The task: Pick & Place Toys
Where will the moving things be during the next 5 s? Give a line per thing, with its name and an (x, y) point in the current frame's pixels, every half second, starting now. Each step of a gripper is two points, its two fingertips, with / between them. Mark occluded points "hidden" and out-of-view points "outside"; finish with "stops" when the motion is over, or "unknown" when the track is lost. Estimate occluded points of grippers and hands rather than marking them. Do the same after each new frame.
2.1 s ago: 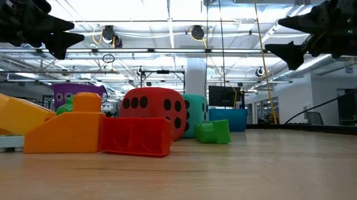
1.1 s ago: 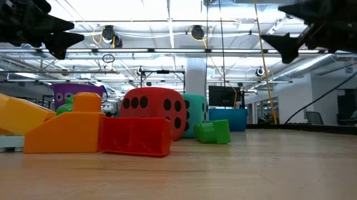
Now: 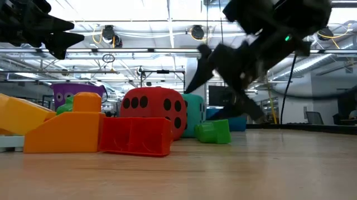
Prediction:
teal foam die: (185, 116) (181, 115) (178, 99) (178, 64) (183, 92) (181, 108) (181, 111) (181, 114) stops
robot's right gripper: (208, 120)/(192, 96) (202, 118)/(195, 107) (193, 92)/(190, 84) (191, 55)/(192, 53) (194, 84)/(195, 81) (194, 101)/(194, 98) (196, 101)/(196, 98) (193, 100)/(194, 95) (193, 101)/(194, 94) (192, 99)/(193, 92) (183, 72)/(185, 66)

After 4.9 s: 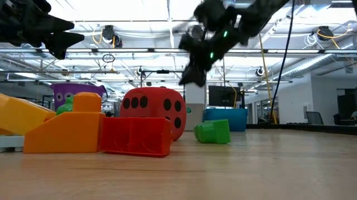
red foam die: (153, 115) (153, 115) (153, 115) (153, 115) (153, 115) (153, 115) (153, 115) (153, 115) (155, 115) (158, 115) (161, 116)
red toy block: (136, 136) (136, 136) (136, 136) (136, 136) (136, 136) (136, 136) (136, 136) (136, 136) (142, 136) (152, 136) (162, 137)
orange sloped toy block: (68, 128) (68, 128) (68, 128) (68, 128) (68, 128) (68, 128) (68, 128) (68, 128) (76, 128) (88, 128) (101, 128)
robot's left gripper: (84, 37)/(74, 26) (83, 37)/(74, 26) (83, 37)/(74, 26) (84, 36)/(74, 25) (86, 23)/(79, 6) (115, 46)/(109, 11) (161, 50)/(158, 11) (167, 44)/(147, 52) (162, 90)/(141, 119) (157, 97)/(135, 123) (156, 104)/(145, 119)
robot's right gripper: (185, 81)/(187, 74) (208, 48)/(206, 49) (269, 43)/(263, 49) (287, 37)/(277, 45) (290, 37)/(279, 45) stops

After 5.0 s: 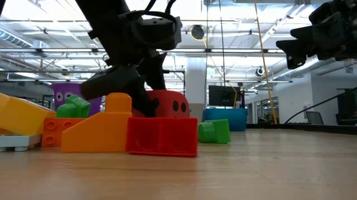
red foam die: (161, 116) (176, 72) (185, 68) (180, 89) (187, 102) (186, 102) (185, 108) (184, 115) stops
robot's left gripper: (156, 104)/(145, 119) (178, 55)/(175, 69) (185, 58)/(186, 67) (180, 80)/(183, 84) (188, 93)/(190, 98) (187, 91)/(189, 98) (186, 83)/(188, 91) (170, 22)/(174, 24) outside (138, 14)/(135, 5) (98, 24)/(93, 14)

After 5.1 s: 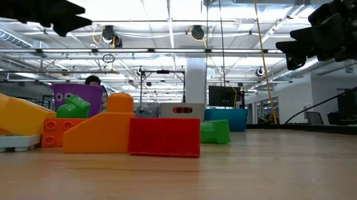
light green toy block: (213, 132) (213, 132) (213, 132) (213, 132) (205, 131) (187, 131) (193, 131) (206, 131) (218, 131) (234, 131) (247, 130)
robot's left gripper: (92, 21)/(86, 11) (86, 29)/(80, 19) (90, 34)/(83, 23) stops
robot's right gripper: (289, 39)/(278, 46) (288, 22)/(277, 31) (278, 51)/(268, 62) (273, 56)/(246, 77) (239, 132)/(225, 137) (206, 108)/(207, 110) (185, 129)/(187, 123) (229, 121)/(219, 112) (224, 104)/(218, 106) (253, 122)/(243, 122) (259, 114)/(253, 108)

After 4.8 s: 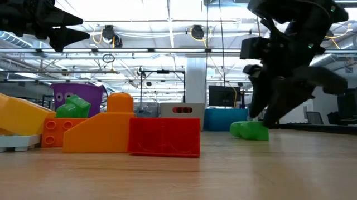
light green toy block: (250, 131) (244, 130) (238, 129) (237, 129) (239, 130) (240, 130) (232, 117) (194, 81) (183, 68) (182, 62) (181, 57)
robot's left gripper: (89, 35)/(83, 22) (89, 35)/(83, 22) (89, 35)/(83, 22) (89, 35)/(83, 22) (89, 35)/(83, 22) (89, 35)/(83, 22) (90, 35)/(84, 21) (108, 32)/(103, 17) (135, 51)/(135, 36) (179, 43)/(183, 34) (180, 50)/(184, 43)
robot's right gripper: (265, 119)/(255, 113) (247, 113)/(247, 110) (241, 124)/(244, 119) (254, 126)/(240, 118) (245, 116)/(236, 111) (250, 135)/(243, 130) (248, 126)/(244, 123) (198, 87)/(197, 88) (187, 75)/(185, 77) (187, 69)/(185, 69) (185, 58)/(183, 58)

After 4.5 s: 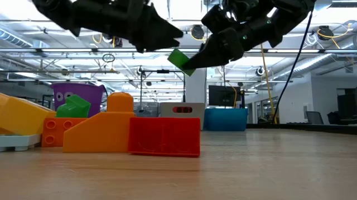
light green toy block: (182, 62) (181, 57) (179, 52) (178, 47) hidden hidden hidden hidden hidden hidden (146, 122)
red toy block: (165, 137) (165, 137) (165, 137) (165, 137) (165, 137) (165, 137) (165, 137) (165, 137) (165, 137) (162, 137) (182, 130)
orange sloped toy block: (102, 128) (102, 128) (102, 128) (102, 128) (102, 128) (102, 128) (102, 128) (102, 128) (102, 128) (100, 128) (93, 127)
dark green toy block: (73, 108) (73, 108) (73, 108) (73, 108) (73, 108) (73, 108) (73, 108) (73, 108) (73, 108) (73, 108) (65, 108)
robot's left gripper: (179, 43)/(183, 34) (180, 50)/(184, 43) (182, 44)/(186, 36) (178, 40)/(181, 36) (146, 66)/(153, 65) (141, 91)/(155, 89) (145, 65)/(159, 53) (145, 48)/(157, 35) (142, 50)/(156, 39) (146, 45)/(158, 28) (146, 42)/(158, 23)
robot's right gripper: (187, 69)/(185, 69) (185, 58)/(183, 58) (185, 54)/(183, 54) (189, 55)/(188, 55) (209, 36)/(209, 37) (209, 40)/(209, 41) (209, 40)/(209, 41) (194, 37)/(186, 49) (228, 9)/(197, 48) (189, 109)/(178, 125) (192, 121)/(189, 121)

